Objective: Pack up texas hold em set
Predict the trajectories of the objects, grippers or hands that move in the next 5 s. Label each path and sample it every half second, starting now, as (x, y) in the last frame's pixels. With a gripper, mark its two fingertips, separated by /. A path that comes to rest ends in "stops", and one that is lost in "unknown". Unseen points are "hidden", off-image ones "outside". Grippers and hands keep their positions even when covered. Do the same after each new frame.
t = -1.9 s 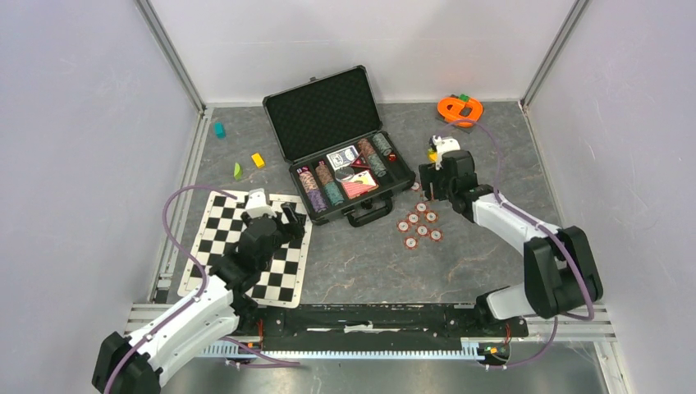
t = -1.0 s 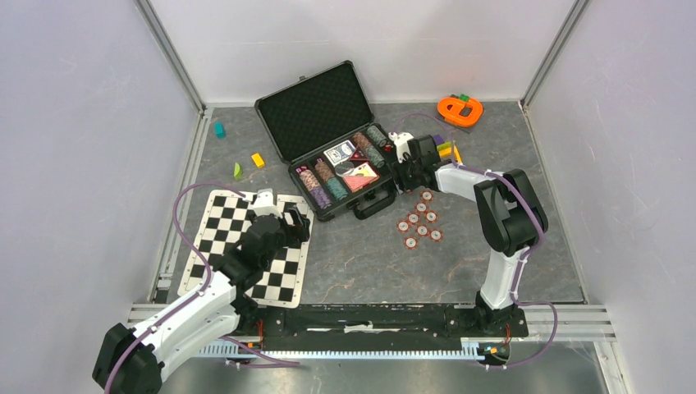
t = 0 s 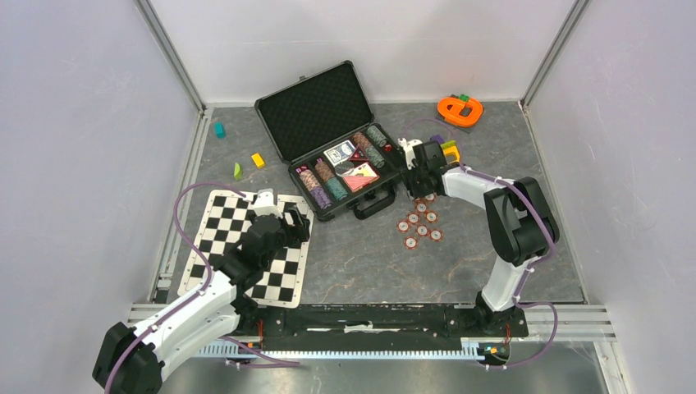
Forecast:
red and white poker chip: (416, 196) (416, 196) (416, 196) (416, 196) (414, 198) (416, 196) (406, 204) (388, 219) stops
robot's right gripper: (410, 194)/(421, 189) (407, 187)/(427, 178) (408, 194)/(424, 186) (405, 195)/(418, 188) (410, 199)/(420, 193) (413, 199)/(422, 195) (421, 189)/(429, 185) (419, 199)/(440, 190) (424, 200)/(442, 195) (425, 196)/(436, 193) (428, 194)/(438, 192)

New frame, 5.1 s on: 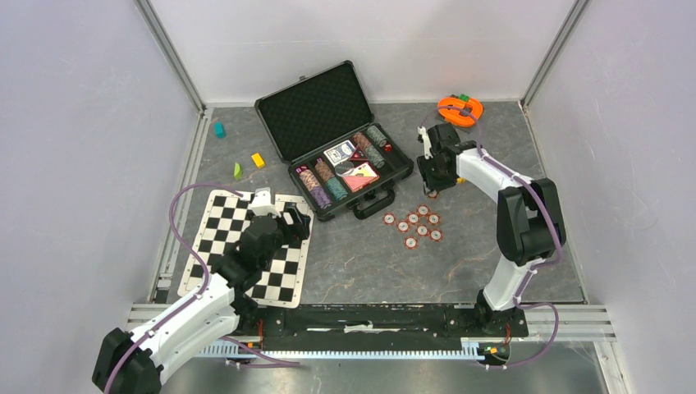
red and white poker chip: (433, 193) hidden hidden (478, 184) (478, 184) (478, 184) (478, 184) (478, 184) (479, 184) (484, 187) (492, 189)
robot's right gripper: (427, 192)/(438, 189) (422, 210)/(433, 207) (456, 177)/(486, 177) (471, 175)/(493, 182) (472, 181)/(490, 187) (475, 179)/(489, 185) (475, 180)/(487, 185) (473, 183)/(485, 189) (474, 182)/(488, 188) (477, 183)/(488, 187) (466, 187)/(484, 193)

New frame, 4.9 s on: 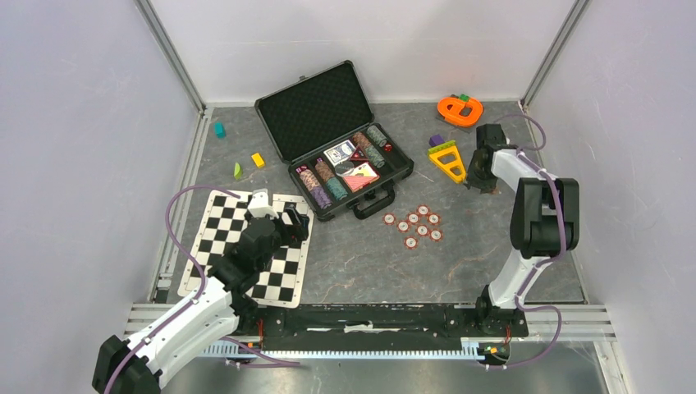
red and white poker chip: (493, 189) (491, 188) (490, 187) (490, 187) (490, 187) (490, 187) hidden hidden (484, 193) (483, 193) (477, 196)
robot's right gripper: (471, 188)/(482, 191) (481, 182)/(504, 191) (478, 180)/(497, 187) (477, 189)/(490, 194) (470, 192)/(494, 202) (484, 186)/(501, 193) (487, 187)/(497, 192) (454, 213)/(466, 216) (475, 192)/(499, 201) (477, 188)/(493, 193) (476, 193)/(487, 197)

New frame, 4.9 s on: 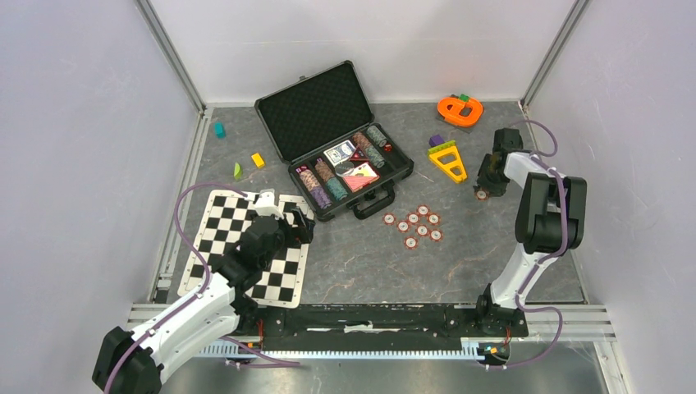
red and white poker chip: (482, 195) (454, 203) (427, 214) (395, 226) stops
red and white poker chip: (433, 219) (433, 219) (433, 219) (433, 219) (433, 219) (432, 220) (430, 213) (418, 207) (384, 216) stops
robot's right gripper: (478, 191)/(488, 195) (448, 199)/(459, 201) (431, 209)/(441, 209) (428, 216)/(443, 215) (426, 214)/(448, 212) (426, 217)/(440, 216) (432, 219)/(443, 218) (423, 202)/(433, 201) (418, 205)/(430, 204) stops

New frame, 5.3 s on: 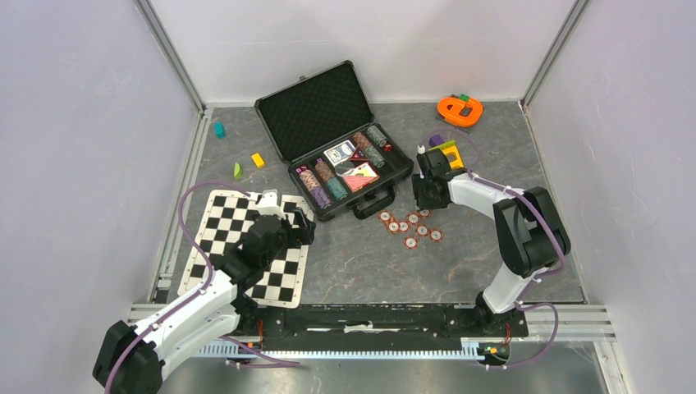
red and white poker chip: (423, 210) (439, 218) (446, 221) (447, 221) (447, 221) (444, 221) stops
robot's right gripper: (419, 208)/(431, 207) (422, 208)/(437, 206) (439, 222)/(458, 220) (438, 220)/(455, 220) (441, 219)/(453, 220) (431, 219)/(441, 220) (429, 219)/(453, 219) (436, 220)/(449, 220) (436, 220)/(446, 220) (425, 220)/(449, 220) (434, 222)/(446, 221)

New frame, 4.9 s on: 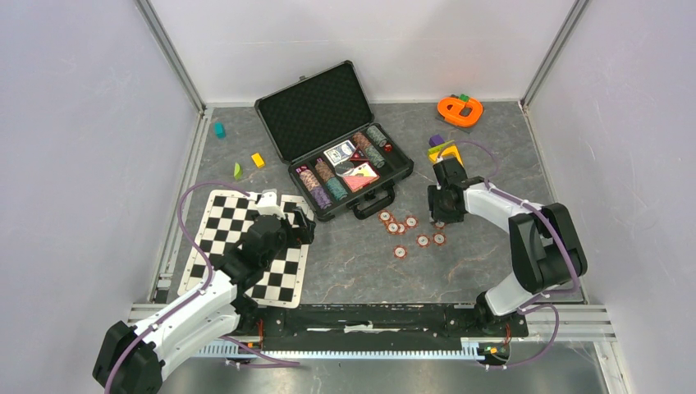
red and white poker chip: (439, 223) (429, 222) (394, 222) (362, 225) (361, 225) (360, 225) hidden hidden hidden hidden hidden
red and white poker chip: (423, 241) (423, 241) (423, 241) (423, 241) (423, 241) (421, 242) (417, 244) (413, 246) (411, 245) stops
red and white poker chip: (438, 238) (438, 238) (438, 238) (438, 238) (438, 238) (437, 240) (434, 244) (431, 248) (424, 251) (417, 255) (412, 258)
robot's left gripper: (286, 225)/(313, 222) (286, 225)/(313, 222) (286, 225)/(313, 222) (289, 227)/(316, 225) (333, 229)/(359, 236) (345, 227)/(371, 234) (346, 228)/(372, 234) (354, 223)/(374, 228) (353, 223)/(369, 227) (358, 224)/(370, 227) (353, 238)/(363, 241)
robot's right gripper: (433, 222)/(447, 222) (434, 222)/(445, 222) (429, 218)/(440, 217) (418, 216)/(441, 212) (432, 235)/(455, 232) (427, 233)/(439, 231) (411, 245)/(422, 244) (434, 243)/(448, 243) (423, 244)/(429, 243) (412, 252)/(417, 251) (415, 254)/(420, 252)

